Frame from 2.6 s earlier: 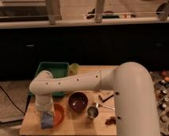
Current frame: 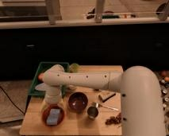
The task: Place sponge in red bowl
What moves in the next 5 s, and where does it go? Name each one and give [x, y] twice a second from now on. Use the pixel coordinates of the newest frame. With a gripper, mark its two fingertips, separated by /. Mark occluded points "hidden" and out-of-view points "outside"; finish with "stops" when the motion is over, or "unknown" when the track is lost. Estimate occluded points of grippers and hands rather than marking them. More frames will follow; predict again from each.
robot gripper: [42, 115]/[64, 114] [45, 112]/[62, 110] stops

